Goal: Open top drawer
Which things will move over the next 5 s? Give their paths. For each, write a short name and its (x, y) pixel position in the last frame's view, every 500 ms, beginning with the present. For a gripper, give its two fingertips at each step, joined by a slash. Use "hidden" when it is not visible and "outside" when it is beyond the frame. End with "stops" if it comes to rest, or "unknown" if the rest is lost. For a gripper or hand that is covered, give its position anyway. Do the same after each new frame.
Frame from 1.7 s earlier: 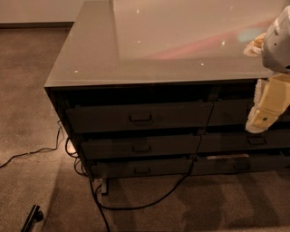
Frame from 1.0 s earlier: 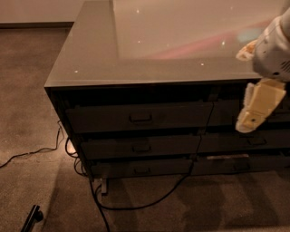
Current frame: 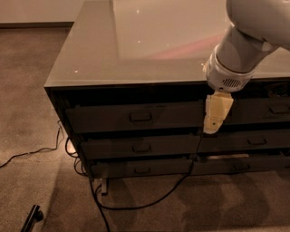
robot gripper: (208, 131)/(204, 68) (203, 130)/(198, 68) (197, 129)/(192, 68) (193, 131)/(184, 73) (189, 134)/(180, 76) (183, 138)/(173, 83) (176, 145)/(165, 95) (171, 150)/(161, 102) (167, 154)/(157, 107) (161, 153)/(154, 109) (156, 152)/(150, 110)

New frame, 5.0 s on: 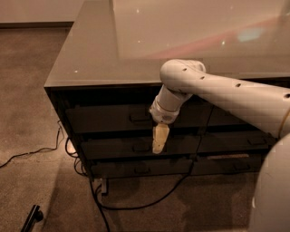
gray drawer with metal handle: (140, 117) (140, 117) (140, 117) (140, 117) (140, 118) (140, 119) (140, 121) (140, 125) stops
robot gripper: (156, 152)/(150, 110) (157, 146)/(153, 106) (158, 140)/(155, 101) (156, 143)/(154, 105) (155, 139)/(153, 107) (153, 131)/(153, 109) (153, 126)/(152, 112) (154, 126)/(151, 117) (155, 130)/(152, 121) (155, 129)/(151, 120) (158, 137)/(155, 118)

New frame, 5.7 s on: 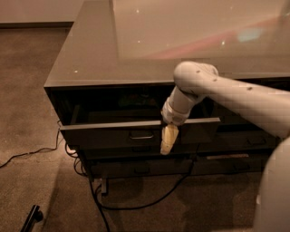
gray drawer with metal handle: (140, 126) (140, 128) (140, 131) (140, 134) (140, 137) (140, 138) (140, 134) (140, 133) (140, 132) (141, 137) (141, 143)
green chip bag: (139, 96) (139, 98) (139, 102) (140, 106) (140, 109) (140, 111) (140, 106) (140, 105) (140, 104) (140, 110) (141, 116)
robot gripper: (164, 153)/(162, 114) (166, 156)/(166, 119) (166, 152)/(166, 125) (166, 148)/(165, 132) (166, 152)/(164, 137) (166, 154)/(163, 139) (163, 151)/(162, 133) (166, 162)/(164, 129) (169, 174)/(165, 126) (167, 170)/(166, 136) (167, 170)/(167, 146)

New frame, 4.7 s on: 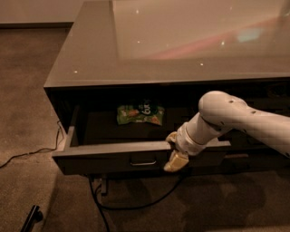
gray drawer with metal handle: (141, 139) (142, 144) (141, 142) stops
green chip bag: (140, 112) (141, 118) (141, 116) stops
robot gripper: (167, 169)/(167, 139) (168, 170)/(166, 149) (166, 162)/(166, 145) (167, 171)/(166, 141) (171, 183)/(166, 134) (169, 176)/(162, 126) (168, 169)/(160, 119) (169, 161)/(163, 111) (170, 152)/(166, 111) (169, 142)/(167, 116) (168, 130)/(166, 126)

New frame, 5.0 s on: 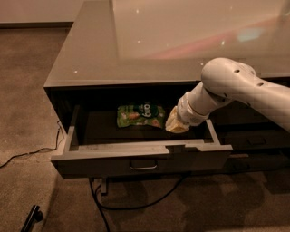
gray drawer with metal handle: (141, 141) (141, 141) (141, 141) (141, 141) (141, 141) (141, 142) (142, 145) (142, 148) (142, 151) stops
green chip bag: (141, 115) (141, 115) (141, 115) (141, 115) (141, 115) (141, 116) (141, 119) (141, 122) (142, 126) stops
robot gripper: (168, 130)/(166, 126) (169, 131)/(168, 127) (171, 132)/(169, 129) (173, 134)/(171, 130) (173, 138)/(171, 134) (172, 142)/(170, 138) (171, 145)/(169, 141) (175, 154)/(173, 151) (178, 160)/(176, 157) stops

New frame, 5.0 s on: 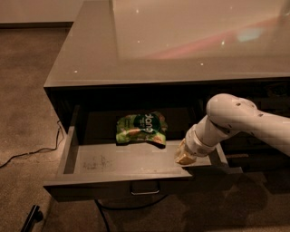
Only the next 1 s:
gray drawer with metal handle: (142, 154) (143, 159) (143, 164)
green chip bag: (142, 129) (142, 135) (143, 141)
robot gripper: (177, 162)/(175, 158) (179, 172)/(177, 147) (181, 183)/(179, 136)

